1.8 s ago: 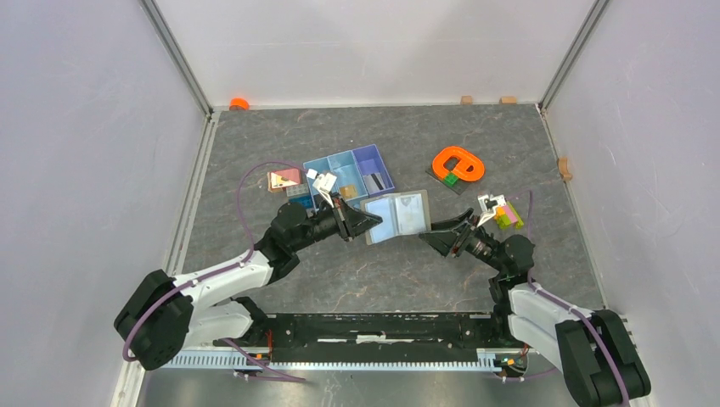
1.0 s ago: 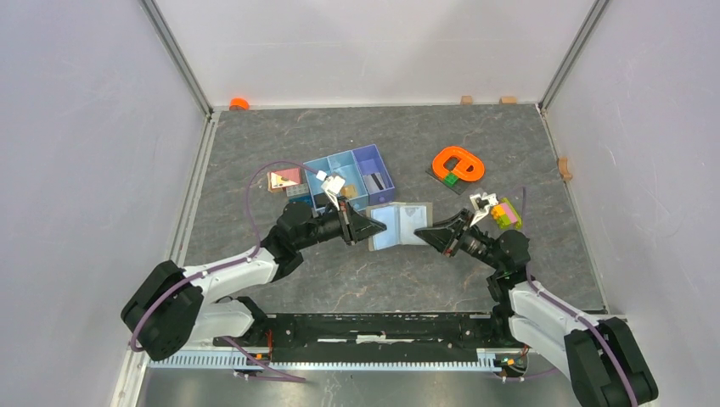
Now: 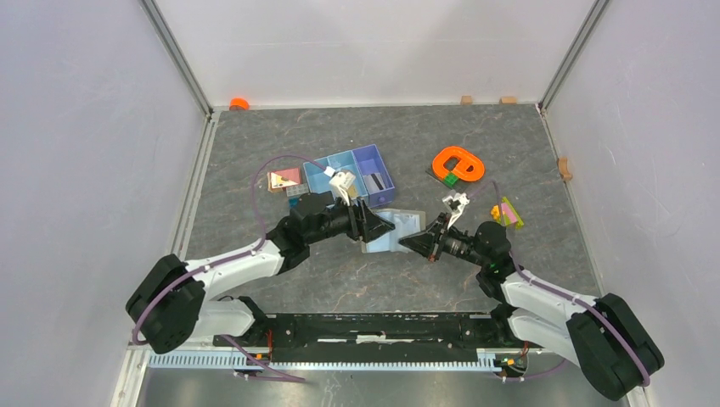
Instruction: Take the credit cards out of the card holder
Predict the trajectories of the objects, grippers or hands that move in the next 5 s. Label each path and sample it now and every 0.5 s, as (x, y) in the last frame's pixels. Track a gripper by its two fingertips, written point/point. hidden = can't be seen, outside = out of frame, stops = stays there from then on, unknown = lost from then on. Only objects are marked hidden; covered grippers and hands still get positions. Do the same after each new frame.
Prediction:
robot's left gripper: (381, 219)/(394, 225) (388, 224)/(390, 225) (384, 224)/(385, 224) (378, 220)/(385, 222) (350, 211)/(374, 213) (366, 219)/(389, 228) (377, 221)/(400, 234) (373, 219)/(399, 231) (368, 217)/(392, 226) (340, 210)/(365, 215) (364, 218)/(391, 231)
robot's right gripper: (400, 239)/(400, 239) (396, 243)/(399, 238) (403, 232)/(406, 229) (407, 228)/(407, 228) (414, 227)/(414, 227) (413, 227)/(413, 227) (410, 226)/(410, 226) (404, 228)/(404, 228) (404, 229)/(404, 229) (416, 223)/(416, 223) (413, 226)/(413, 226)

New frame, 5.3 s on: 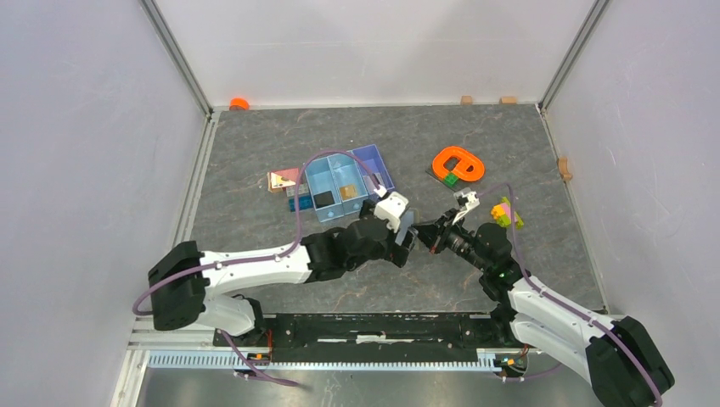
grey card holder with clear sleeves: (391, 226) hidden (391, 225) (393, 223) (396, 221) (399, 220) (401, 218) (402, 216) (402, 215) (402, 217) (403, 220)
robot's left gripper: (384, 223)/(411, 241) (386, 223)/(407, 236) (375, 218)/(399, 231) (348, 211)/(376, 218) (356, 216)/(382, 222) (355, 214)/(380, 218) (363, 219)/(387, 222) (375, 222)/(395, 228) (380, 221)/(389, 224) stops

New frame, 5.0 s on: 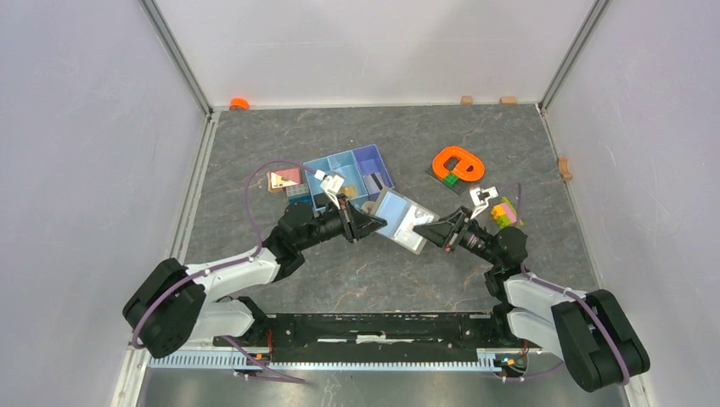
robot's left gripper: (385, 220)/(386, 221) (374, 218)/(383, 221) (384, 220)/(393, 225) (387, 225)/(402, 232) (388, 226)/(388, 226) (381, 222)/(381, 222) (382, 221)/(382, 221) (385, 225)/(385, 225) (391, 231)/(391, 231) (395, 233)/(395, 233) (402, 236)/(402, 236)
robot's right gripper: (414, 227)/(415, 226) (413, 229)/(413, 229) (413, 230)/(413, 230) (413, 230)/(413, 230) (411, 233)/(416, 229) (412, 231)/(414, 230) (411, 231)/(413, 228) (406, 234)/(409, 230) (397, 242)/(403, 232) (394, 246)/(402, 231) (398, 237)/(402, 232)

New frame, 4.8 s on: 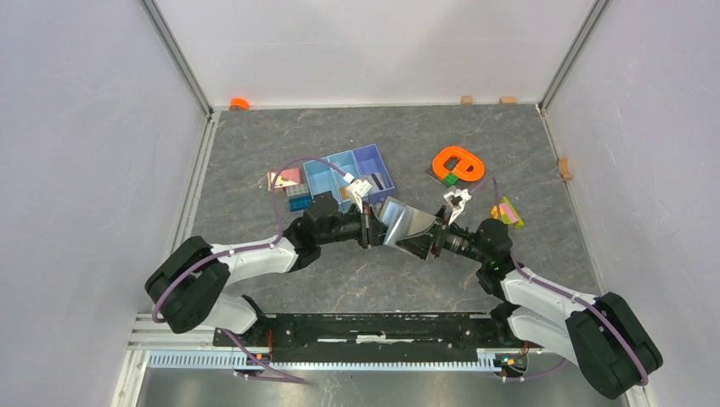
robot's left gripper: (400, 236)/(400, 236) (399, 234)/(402, 235) (389, 223)/(395, 226) (392, 225)/(393, 227) (389, 225)/(389, 225) (395, 231)/(395, 231) (391, 227)/(391, 227) (395, 228)/(395, 228) (396, 227)/(396, 227) (381, 220)/(381, 220) (388, 221)/(388, 221)

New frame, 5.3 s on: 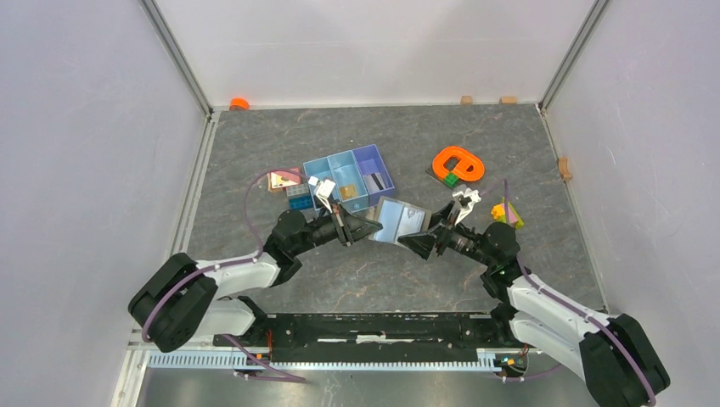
grey card holder with clear sleeves: (398, 223) (397, 218) (394, 214) (392, 211) (390, 209) (391, 211) (394, 215) (394, 216) (397, 218) (405, 222) (410, 230)
robot's left gripper: (381, 224)/(381, 224) (377, 220)/(377, 220) (373, 216)/(373, 216) (368, 213)/(368, 213) (367, 212)/(367, 212) (367, 213)/(367, 213) (370, 217)/(370, 217) (371, 218)/(371, 218) (374, 219)/(374, 219) (384, 223)/(384, 223) (394, 230)/(394, 230)
robot's right gripper: (399, 236)/(408, 223) (414, 226)/(429, 213) (415, 227)/(423, 218) (416, 227)/(422, 220) (416, 228)/(422, 223) (416, 228)/(422, 222) (414, 231)/(420, 223) (412, 234)/(419, 222) (408, 237)/(417, 223) stops

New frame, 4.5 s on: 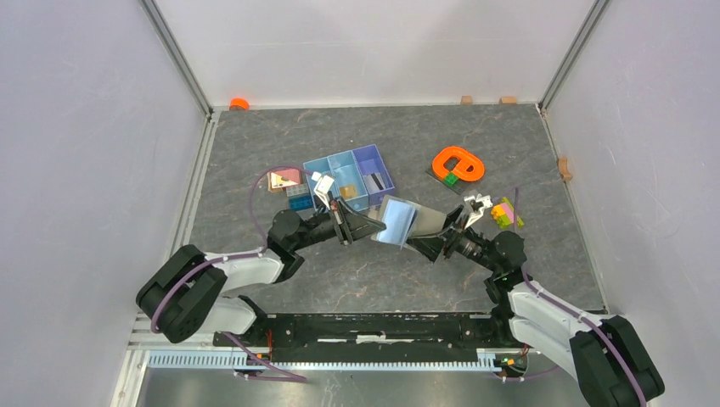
grey card holder with clear sleeves: (406, 223) (411, 231) (412, 235) (412, 237) (408, 239) (408, 242) (402, 231) stops
robot's left gripper: (386, 224)/(386, 224) (394, 230)/(394, 230) (397, 236)/(397, 236) (398, 233)/(398, 233) (395, 227)/(400, 231) (397, 231)/(397, 231) (387, 224)/(387, 224) (382, 222)/(382, 222) (382, 224)/(382, 224) (383, 222)/(383, 222) (383, 217)/(383, 217)
robot's right gripper: (407, 238)/(415, 224) (406, 238)/(415, 224) (402, 238)/(412, 225) (406, 230)/(412, 225) (405, 233)/(410, 228) (404, 235)/(409, 230) (408, 225)/(422, 218) (422, 215)/(435, 208) (405, 229)/(410, 220) (401, 237)/(405, 231) (404, 233)/(406, 229)

